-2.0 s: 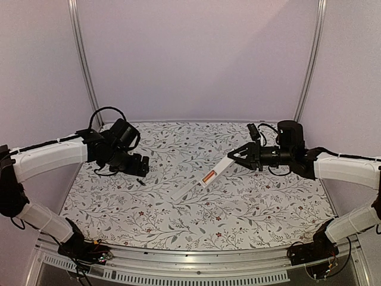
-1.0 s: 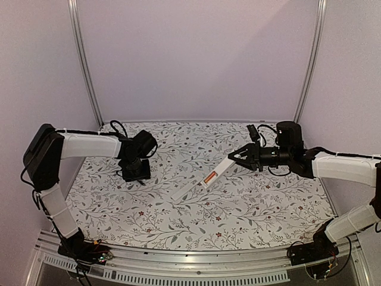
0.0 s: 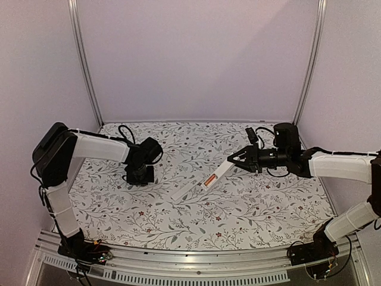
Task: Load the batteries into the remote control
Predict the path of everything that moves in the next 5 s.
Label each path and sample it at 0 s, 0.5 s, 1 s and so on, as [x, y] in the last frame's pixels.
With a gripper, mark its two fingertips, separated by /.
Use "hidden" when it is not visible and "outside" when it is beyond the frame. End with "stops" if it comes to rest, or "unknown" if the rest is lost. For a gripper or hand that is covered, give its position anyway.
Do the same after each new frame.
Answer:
white remote control: [218, 173] [212, 181] [200, 187] [197, 187] [196, 187] [195, 186] [195, 186] [193, 186] [191, 187] [189, 192] [188, 195]
black battery: hidden [161, 172] [179, 190] [183, 195] [186, 194] [187, 193] hidden hidden [182, 197] [180, 202] hidden
robot's left gripper: [143, 183]/[144, 183] [159, 176]/[160, 176] [176, 194]/[177, 195] [180, 198]/[181, 199] [181, 199]/[182, 199] [182, 196]/[183, 196] [182, 193]/[185, 196] [179, 189]/[187, 196] [165, 179]/[171, 189] [162, 192]/[161, 206] [172, 210]/[169, 220]
robot's right gripper: [229, 159]/[231, 161] [223, 167]/[225, 170] [210, 173]/[211, 176] [206, 174]/[207, 176] [205, 173]/[206, 176] [205, 172]/[206, 175] [205, 173]/[205, 176] [204, 172]/[205, 175] [204, 173]/[205, 176] [200, 177]/[201, 180] [196, 180]/[197, 182]

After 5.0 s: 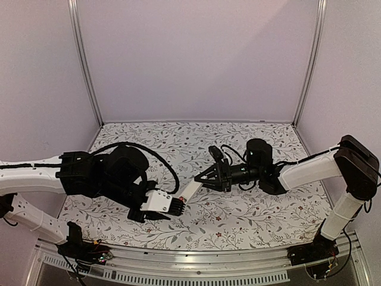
white remote control: [188, 195] [187, 196] [187, 196] [187, 196] [188, 195] [203, 189] [217, 183] [220, 192] [215, 197] [211, 197] [206, 202]
black battery: hidden hidden hidden hidden hidden hidden [212, 191] [213, 201] [207, 207] [202, 206] [195, 210]
robot's left gripper: [172, 210]/[170, 220] [175, 212]/[172, 220] [175, 213]/[174, 217] [177, 214]/[176, 217] [178, 214]/[177, 216] [177, 174]/[178, 197] [169, 158]/[184, 177] [190, 180]/[204, 195] [214, 185]/[226, 195] [217, 190]/[221, 194] [208, 200]/[212, 205]
robot's right gripper: [196, 180]/[196, 183] [194, 181]/[195, 184] [194, 182]/[195, 185] [194, 183]/[194, 186] [193, 182]/[194, 185] [202, 177]/[203, 180] [229, 168]/[230, 171] [228, 180]/[230, 182] [222, 184]/[224, 186] [221, 181]/[224, 184] [237, 177]/[244, 186]

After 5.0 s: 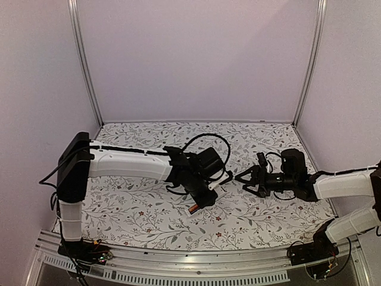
white remote control: [206, 201] [203, 206] [200, 210] stops
white battery cover: [187, 188] [187, 188] [187, 188] [187, 188] [187, 188] [187, 188] [187, 188] [191, 187] [195, 187] [197, 184] [197, 188]
robot's left gripper: [209, 199]/[212, 204] [203, 207]/[206, 212] [194, 191]/[204, 205] [158, 193]/[172, 196] [165, 200]/[174, 196] [171, 201]/[176, 198] [175, 196]/[178, 193] [174, 195]/[177, 192] [173, 192]/[176, 190] [166, 188]/[177, 184] [175, 183]/[184, 196]
robot's right gripper: [236, 178]/[243, 187] [248, 179]/[257, 186] [245, 169]/[254, 175] [223, 160]/[230, 164] [207, 169]/[213, 171] [202, 173]/[207, 174] [200, 176]/[204, 176] [207, 182]/[210, 182] [211, 185]/[211, 185] [216, 180]/[216, 180] [217, 182]/[217, 182]

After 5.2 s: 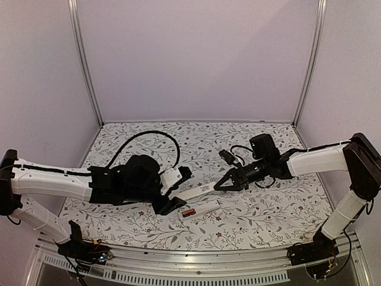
white battery cover: [196, 192] [198, 196] [199, 203] [199, 208] stops
robot's left gripper: [178, 189]/[186, 204] [183, 198]/[186, 208] [183, 203]/[185, 210] [185, 213]/[188, 219] [185, 211]/[188, 218] [183, 210]/[186, 215] [185, 212]/[188, 220] [185, 212]/[188, 220] [187, 211]/[190, 220] [184, 189]/[193, 212] [151, 152]/[170, 171]
robot's right gripper: [216, 188]/[216, 188] [215, 194]/[215, 194] [214, 193]/[217, 196] [219, 197]/[225, 198] [223, 196]/[230, 196] [224, 196]/[230, 196] [224, 195]/[231, 196] [225, 195]/[231, 195] [227, 192]/[235, 192] [231, 183]/[241, 181] [218, 162]/[226, 153]

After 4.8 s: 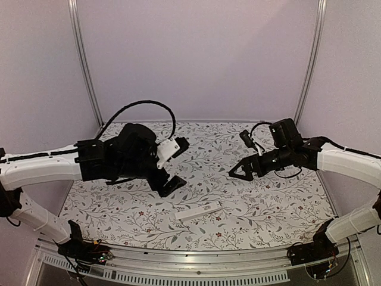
white remote control: [199, 212] [199, 212] [199, 212] [199, 212] [199, 212] [197, 209] [191, 201] [188, 197] stops
white battery cover: [198, 210] [198, 210] [198, 210] [198, 210] [198, 210] [196, 208] [191, 200] [188, 196] stops
robot's left gripper: [170, 160]/[185, 183] [149, 157]/[169, 173] [143, 159]/[163, 171] [140, 159]/[160, 169] [139, 160]/[159, 169] [138, 165]/[158, 169] [136, 179]/[155, 178] [151, 190]/[164, 189] [161, 188]/[171, 187] [165, 190]/[174, 189] [168, 192]/[174, 192]
robot's right gripper: [229, 175]/[242, 169] [203, 167]/[209, 154] [210, 216]/[208, 193] [211, 220]/[208, 200] [210, 218]/[207, 205] [209, 215]/[209, 208] [203, 209]/[205, 203] [195, 206]/[199, 195] stops

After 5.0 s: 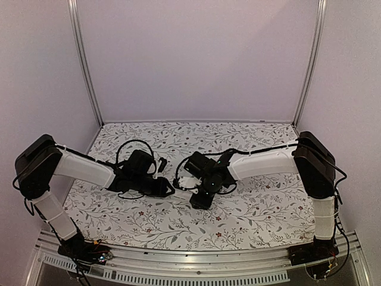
white remote control: [189, 196] [189, 196] [190, 197] [191, 197] [191, 198] [192, 197] [193, 198] [193, 200] stops
robot's right gripper: [194, 208]/[198, 198] [195, 207]/[199, 198] [197, 207]/[200, 199] [198, 207]/[201, 200] [198, 207]/[201, 200] [199, 207]/[201, 200] [200, 208]/[203, 200] [200, 206]/[203, 198] [200, 206]/[203, 199] [202, 207]/[205, 200] [203, 209]/[206, 200]

